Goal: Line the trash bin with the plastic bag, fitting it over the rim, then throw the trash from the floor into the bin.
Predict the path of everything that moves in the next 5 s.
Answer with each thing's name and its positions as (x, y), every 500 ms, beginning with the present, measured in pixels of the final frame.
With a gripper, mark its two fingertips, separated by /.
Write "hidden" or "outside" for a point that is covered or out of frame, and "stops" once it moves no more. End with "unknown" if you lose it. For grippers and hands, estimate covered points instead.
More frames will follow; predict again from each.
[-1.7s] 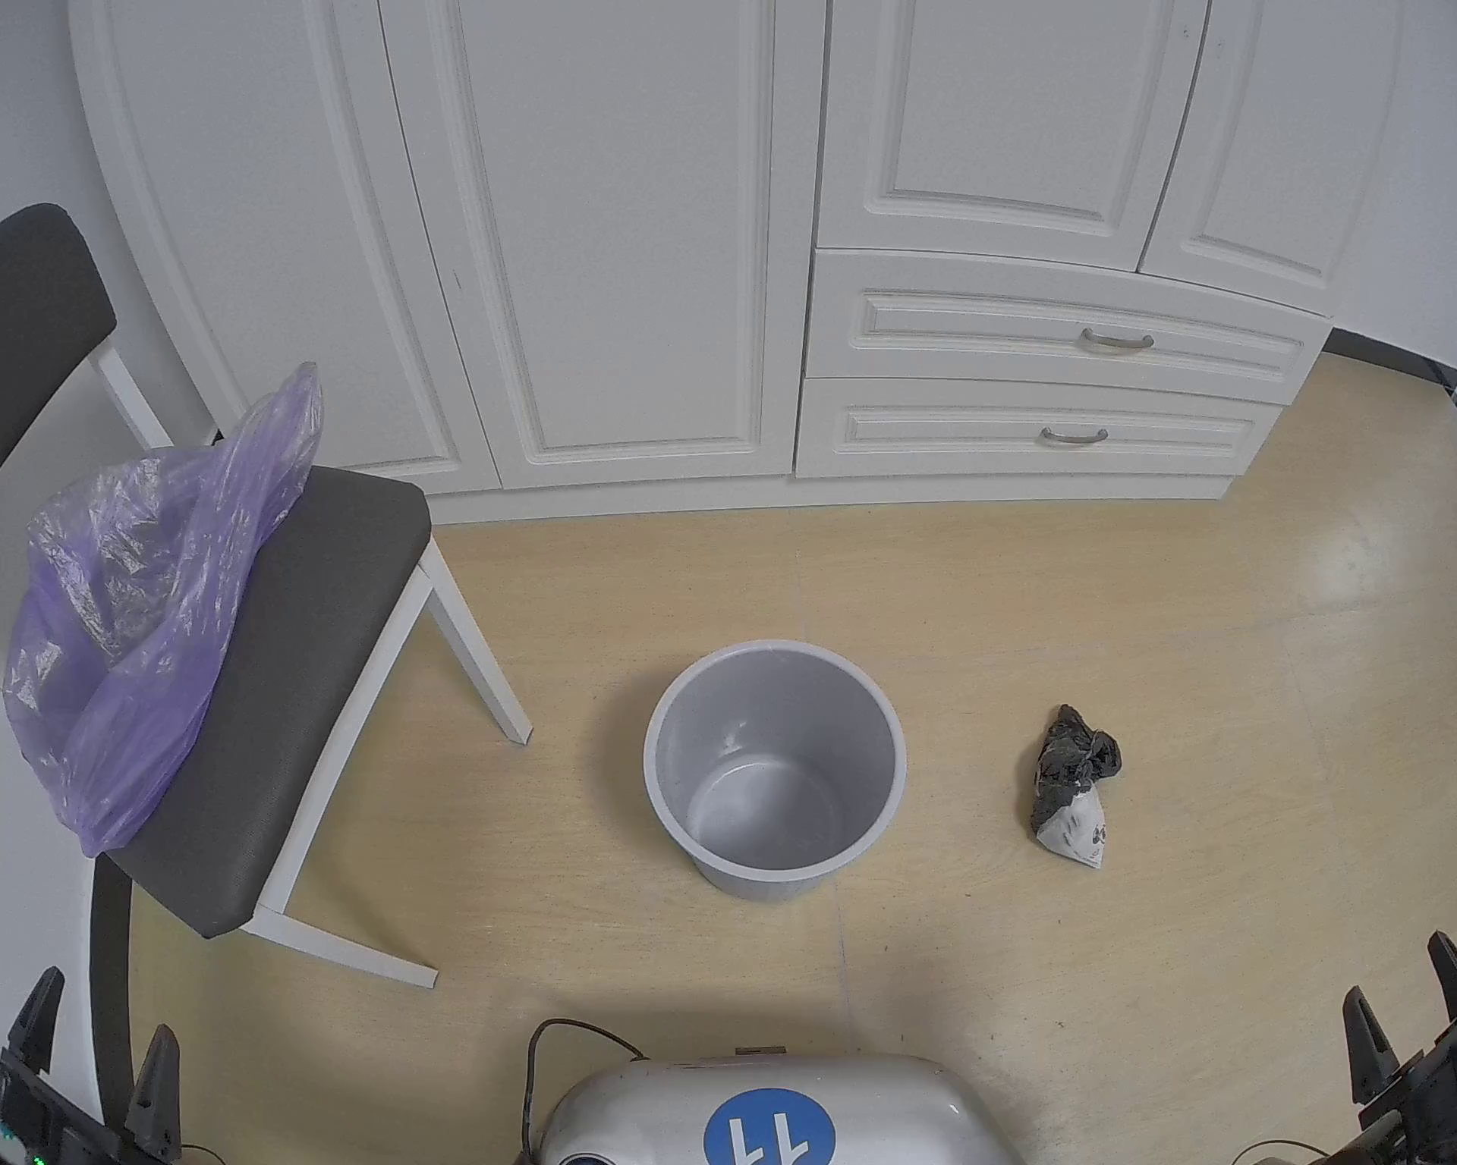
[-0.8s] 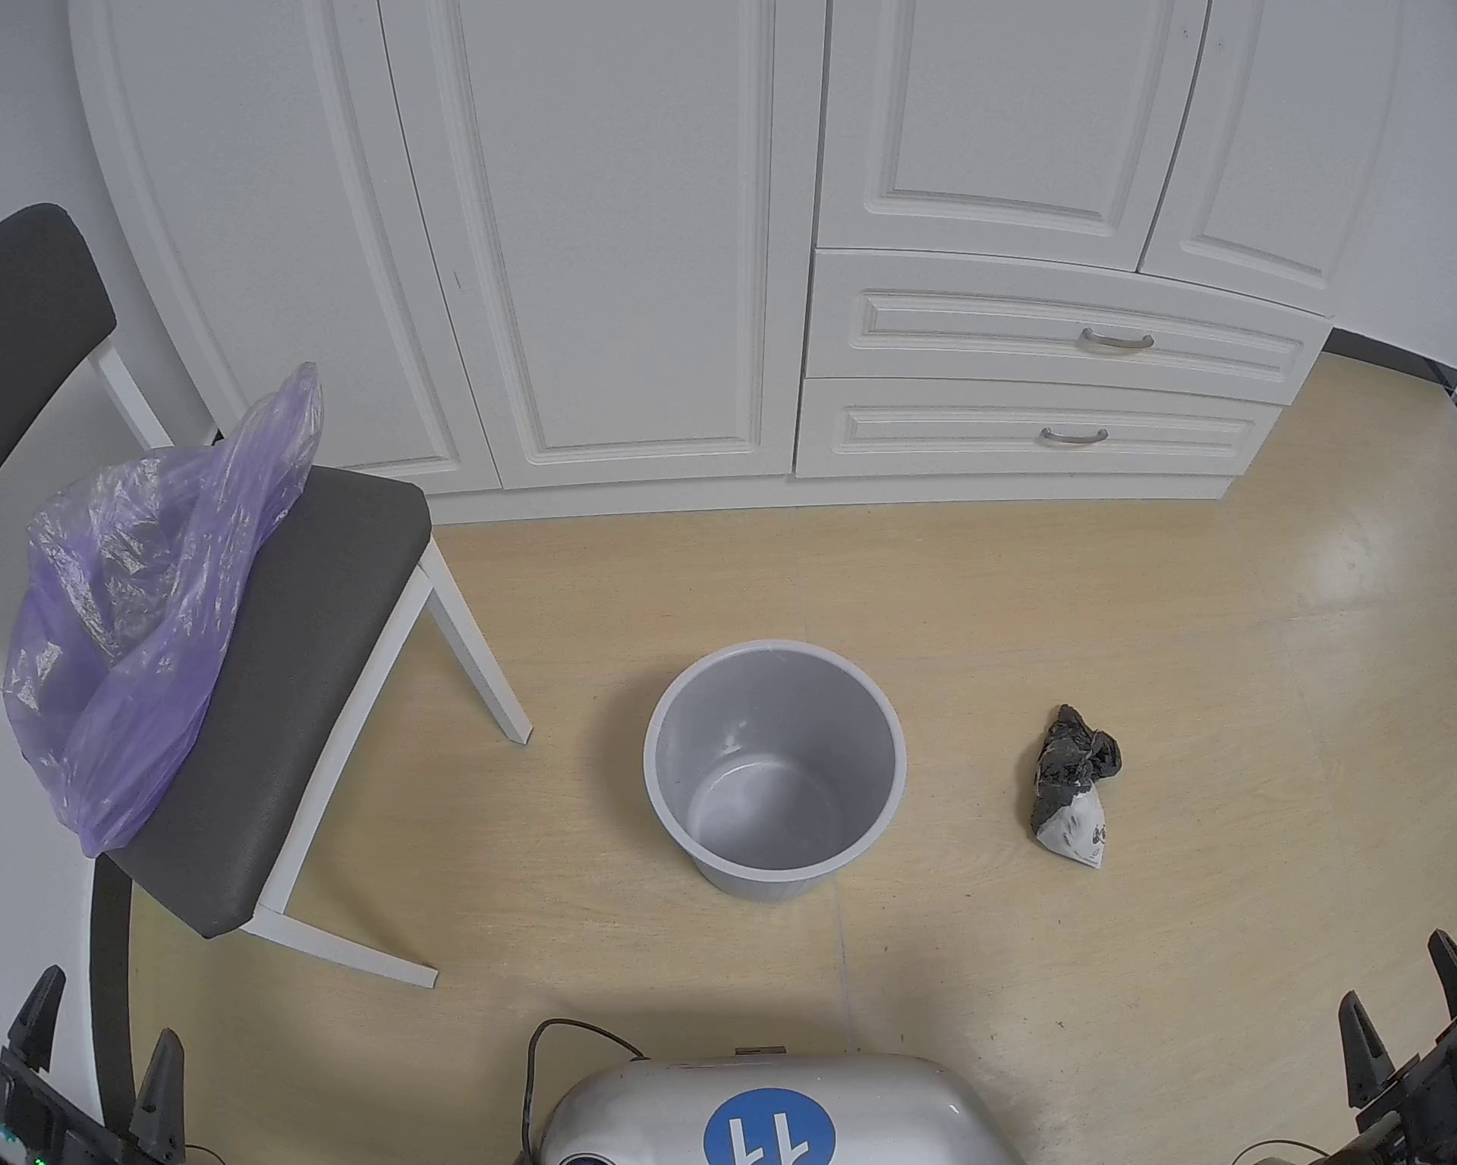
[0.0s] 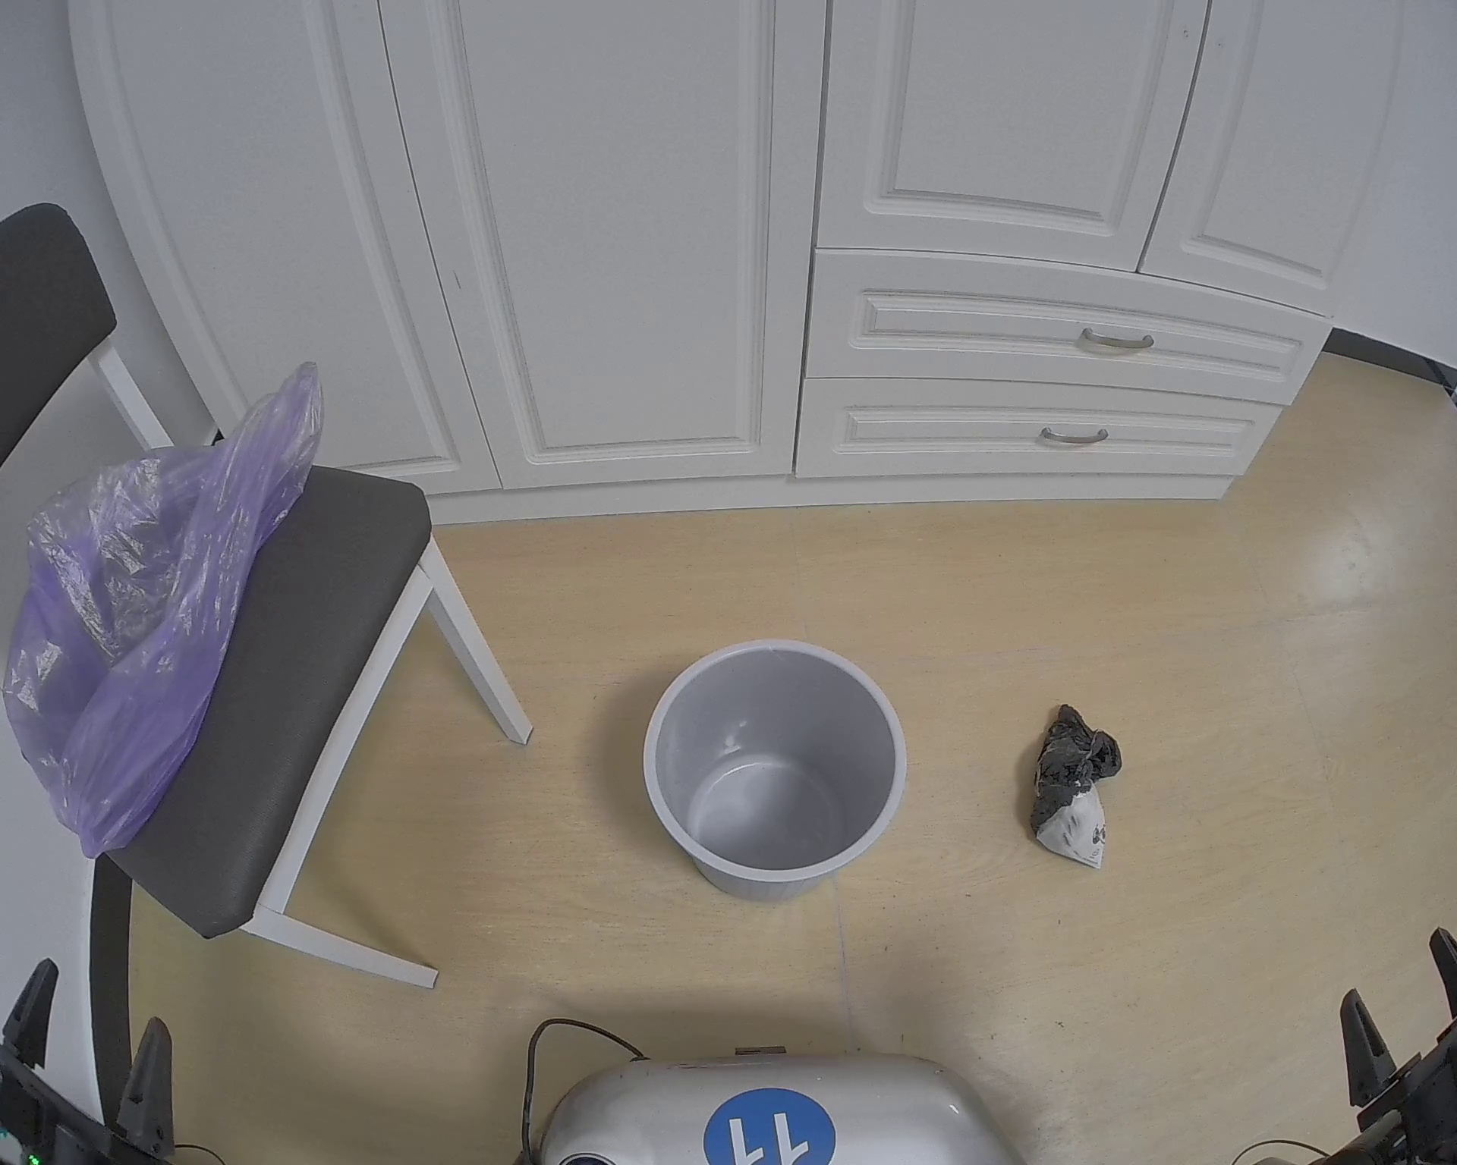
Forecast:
purple plastic bag: (148, 603) (148, 603) (148, 603) (148, 603) (148, 603) (148, 603) (148, 601) (154, 591) (181, 591) (244, 596) (314, 608)
robot's left gripper: (59, 973)/(164, 1027) outside/(82, 985) outside/(42, 779) (17, 709)/(118, 792) (67, 706)/(158, 796) (67, 677)/(152, 762) (46, 691)/(122, 764) (72, 693)/(76, 697) (94, 675)/(99, 679) (170, 668)/(176, 671) (219, 672)/(225, 677)
robot's right gripper: (1352, 996)/(1434, 938) (1416, 946)/outside (1415, 857)/outside (1381, 750)/(1448, 709) (1311, 756)/(1389, 729) (1317, 754)/(1394, 735) (1324, 748)/(1401, 731) (1319, 759)/(1396, 737) (1311, 784)/(1392, 744) (1278, 822)/(1360, 764) (1271, 828)/(1352, 766)

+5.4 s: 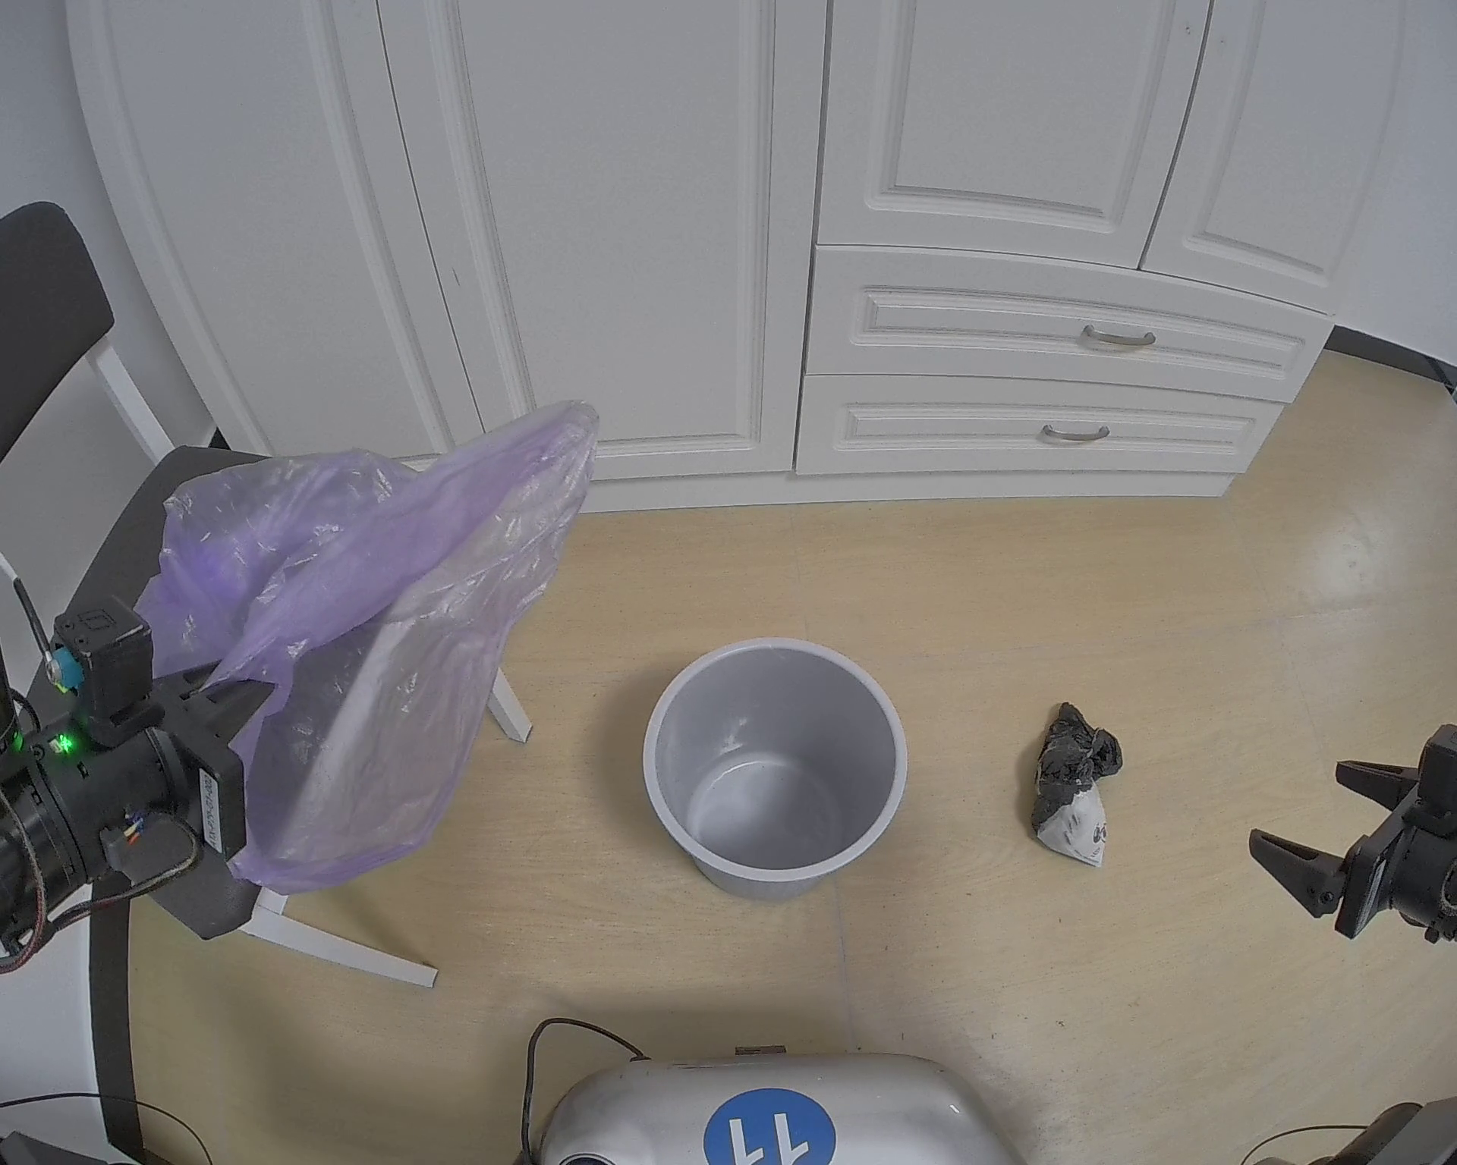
purple plastic bag: (369, 626) (444, 667) (542, 719) (697, 831) (785, 857) (795, 832) (728, 741) (672, 580) (642, 501) (643, 496) (664, 534)
robot's left gripper: (267, 676)/(274, 681) (357, 686)/(364, 692) (455, 672)/(463, 681) (511, 637)/(520, 647) (541, 618)/(552, 629) (572, 570)/(582, 579) (601, 423)/(611, 428) (579, 302)/(590, 304) (558, 254)/(568, 256) (567, 226)/(579, 227) (568, 256)/(580, 258)
robot's right gripper: (1258, 837)/(1339, 772) (1237, 857)/(1318, 788) (1210, 853)/(1289, 791) (1179, 814)/(1266, 773) (1168, 812)/(1253, 778) (1197, 776)/(1275, 749) (1154, 866)/(1233, 811) (1009, 914)/(1105, 848) (858, 787)/(977, 771) (843, 711)/(955, 723) (846, 688)/(919, 701)

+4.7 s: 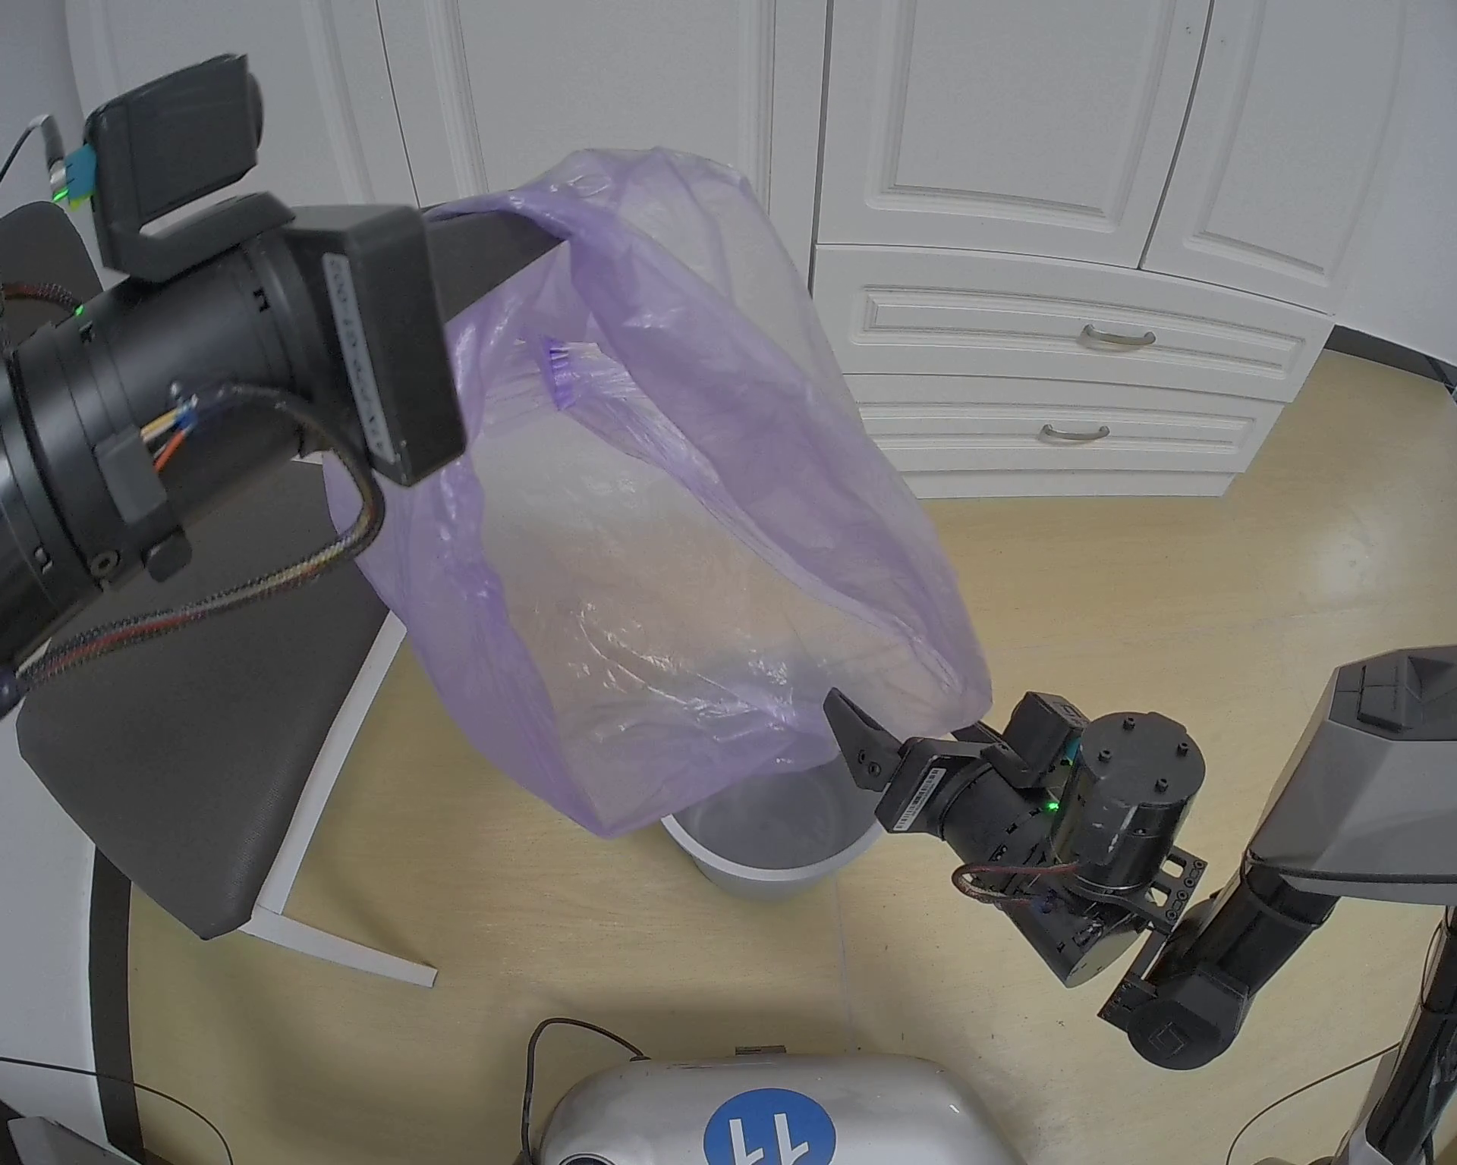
purple plastic bag: (649, 505) (674, 553) (724, 644) (745, 703) (771, 754) (809, 773) (830, 805) (823, 845) (808, 872) (806, 868) (796, 874)
robot's left gripper: (566, 223)/(578, 225) (566, 283)/(578, 284) (525, 443)/(535, 446) (503, 572)/(512, 576) (480, 639)/(489, 642) (508, 686)/(517, 687) (542, 736)/(551, 738) (530, 783)/(538, 786) (517, 807)/(526, 812) (505, 807)/(513, 812) (450, 796)/(457, 801)
robot's right gripper: (836, 697)/(947, 712) (887, 705)/(895, 706) (956, 699)/(961, 699) (1007, 722)/(1012, 722) (1048, 718)/(1053, 718) (1073, 696)/(1079, 696) (1073, 712)/(1078, 712) (1068, 751)/(1074, 749) (1082, 793)/(1088, 791) (1120, 800)/(1127, 797) (1168, 825)/(1174, 821)

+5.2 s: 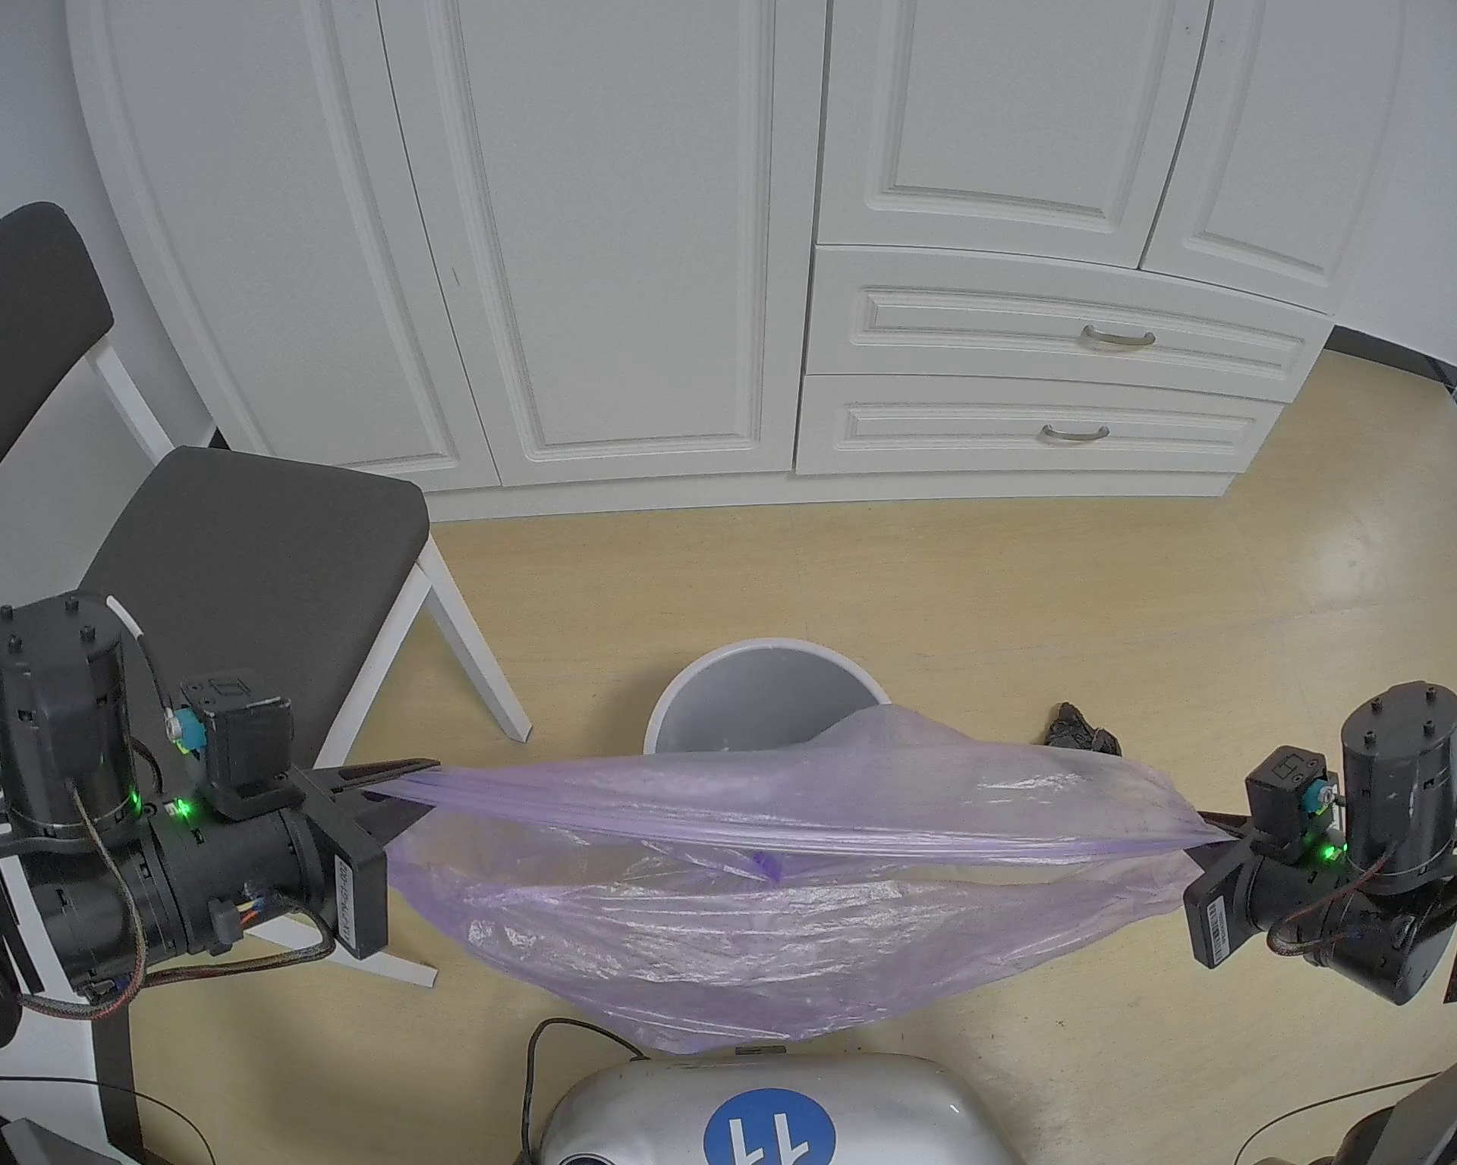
purple plastic bag: (792, 876) (797, 871) (813, 886) (854, 821) (867, 749) (839, 744) (818, 753) (807, 755) (791, 764) (780, 798) (752, 805)
robot's left gripper: (431, 782)/(438, 787) (426, 779)/(433, 785) (469, 823)/(475, 829) (531, 706)/(537, 712) (718, 676)/(725, 682) (734, 668)/(742, 672) (718, 657)/(725, 661) (705, 647)/(713, 648) (748, 668)/(756, 668) (733, 708)/(740, 708) (684, 705)/(691, 705)
robot's right gripper: (1188, 826)/(1194, 822) (1210, 838)/(1215, 833) (1218, 847)/(1222, 841) (1210, 738)/(1214, 732) (1096, 650)/(1100, 645) (1018, 673)/(1024, 671) (996, 679)/(1002, 678) (964, 667)/(971, 667) (949, 694)/(955, 693) (899, 740)/(905, 741) (817, 734)/(823, 735)

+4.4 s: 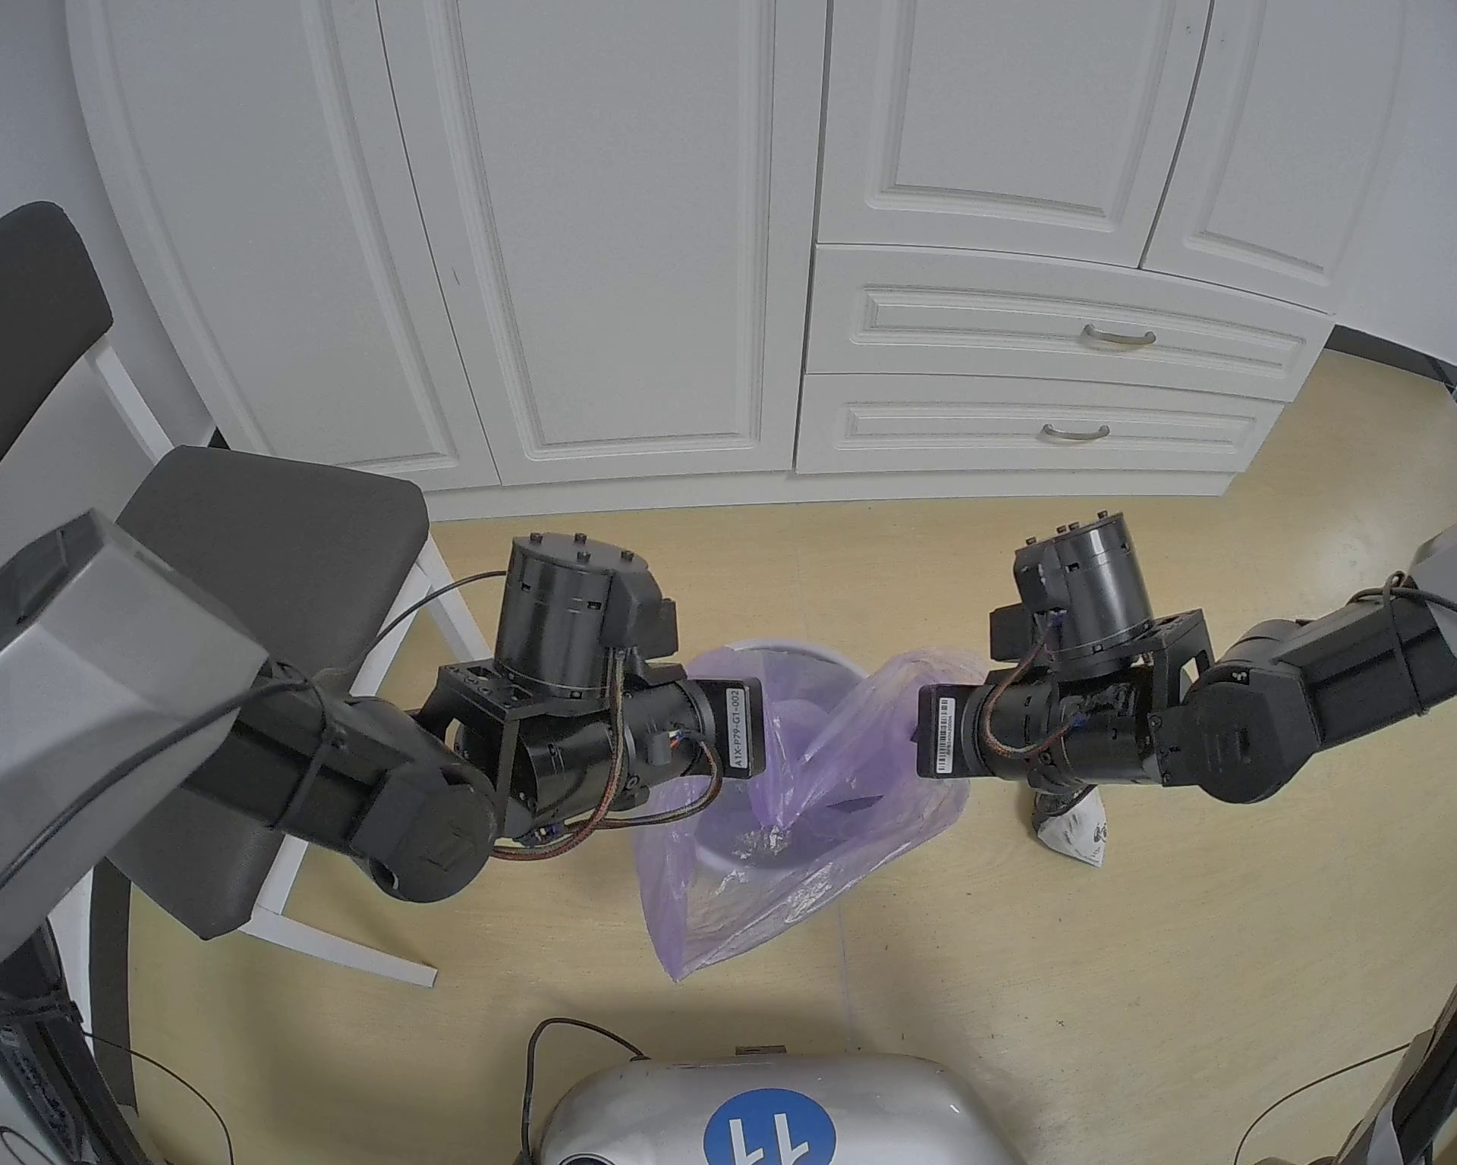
purple plastic bag: (785, 796) (757, 803) (729, 810) (728, 814) (766, 813) (810, 780) (832, 766) (814, 766) (792, 736) (808, 750) (811, 781)
robot's left gripper: (747, 705)/(754, 705) (688, 703)/(694, 703) (651, 718)/(657, 718) (646, 735)/(653, 736) (729, 719)/(735, 718) (778, 646)/(783, 643) (790, 664)/(795, 661) (732, 653)/(736, 650) (687, 605)/(691, 602) (731, 634)/(736, 631) (705, 688)/(710, 687)
robot's right gripper: (917, 733)/(923, 733) (831, 732)/(837, 733) (779, 765)/(785, 766) (799, 778)/(805, 779) (894, 765)/(900, 765) (957, 714)/(962, 714) (983, 684)/(988, 684) (927, 723)/(932, 723) (885, 681)/(890, 682) (943, 679)/(948, 680) (974, 720)/(979, 720)

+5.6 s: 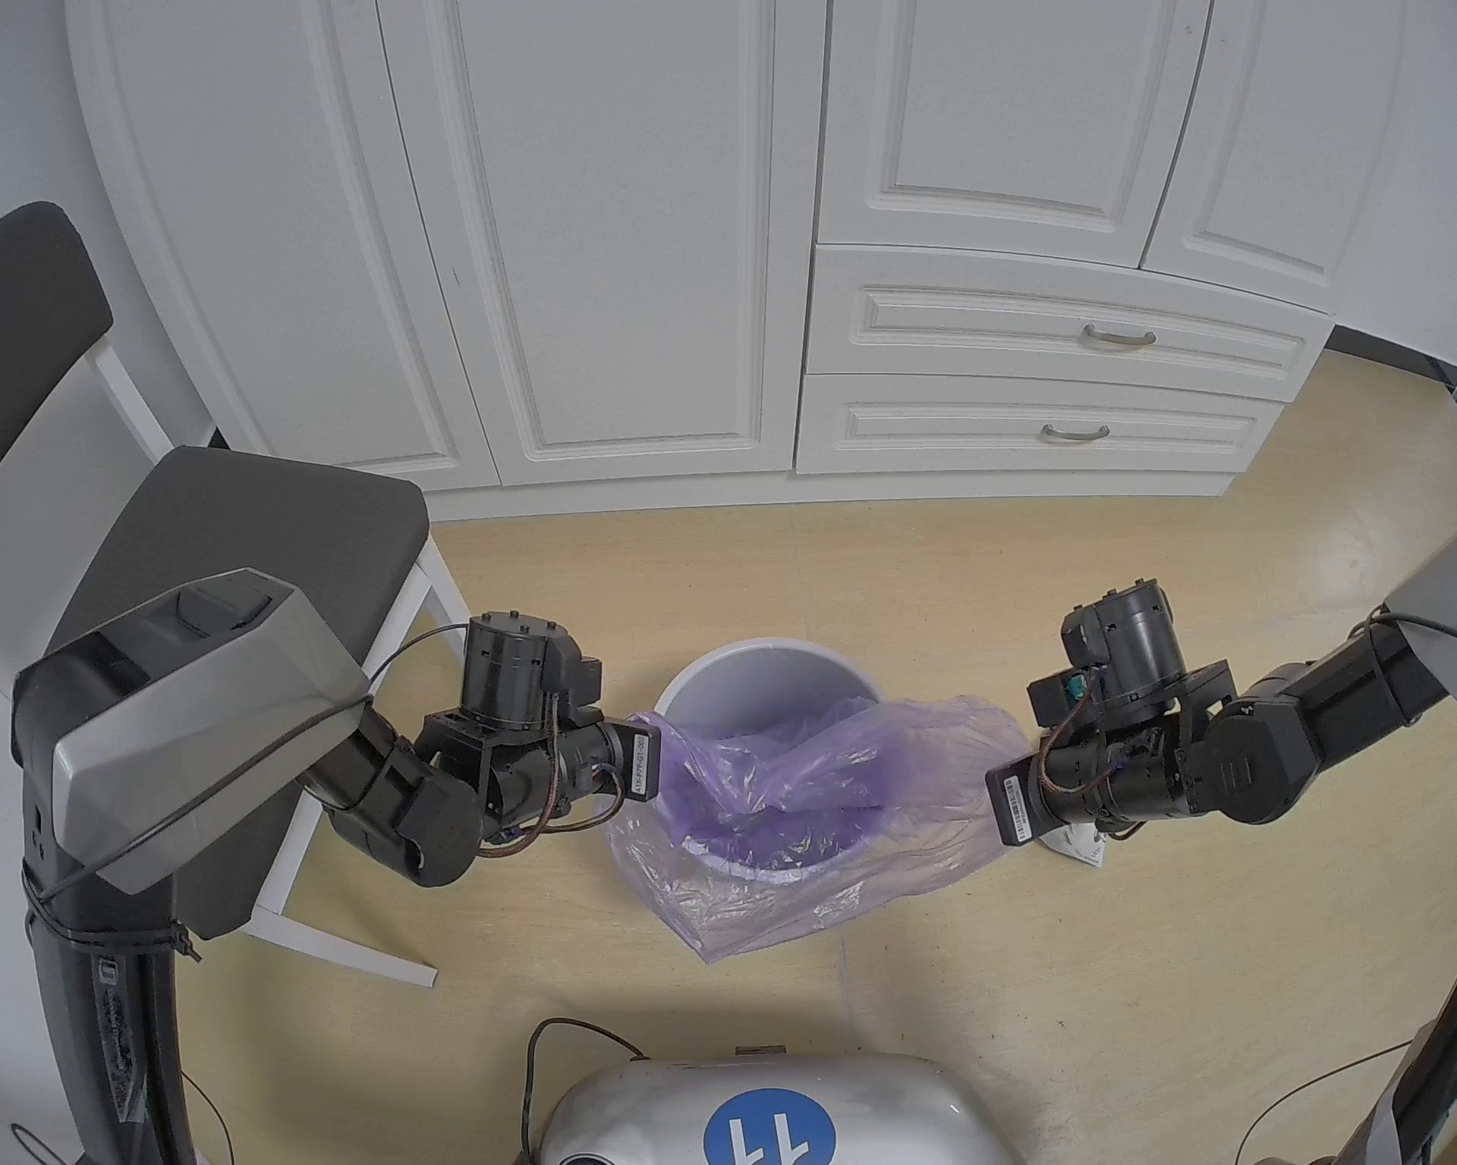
purple plastic bag: (813, 819) (814, 827) (814, 818) (803, 798) (799, 804) (804, 805) (806, 810) (808, 812) (810, 801) (811, 790) (813, 780)
robot's left gripper: (641, 734)/(646, 735) (638, 730)/(643, 731) (683, 711)/(689, 711) (676, 658)/(681, 657) (652, 682)/(657, 682) (671, 667)/(676, 667) (687, 673)/(692, 672) (687, 688)/(692, 688) (688, 682)/(693, 681) (646, 691)/(725, 684) (575, 688)/(666, 681)
robot's right gripper: (997, 786)/(1002, 784) (1027, 811)/(1032, 808) (974, 787)/(979, 785) (961, 783)/(966, 782) (967, 815)/(979, 811) (949, 832)/(1035, 776) (903, 762)/(989, 681) (813, 751)/(865, 647) (788, 725)/(800, 704) (842, 683)/(846, 679) (891, 611)/(896, 608)

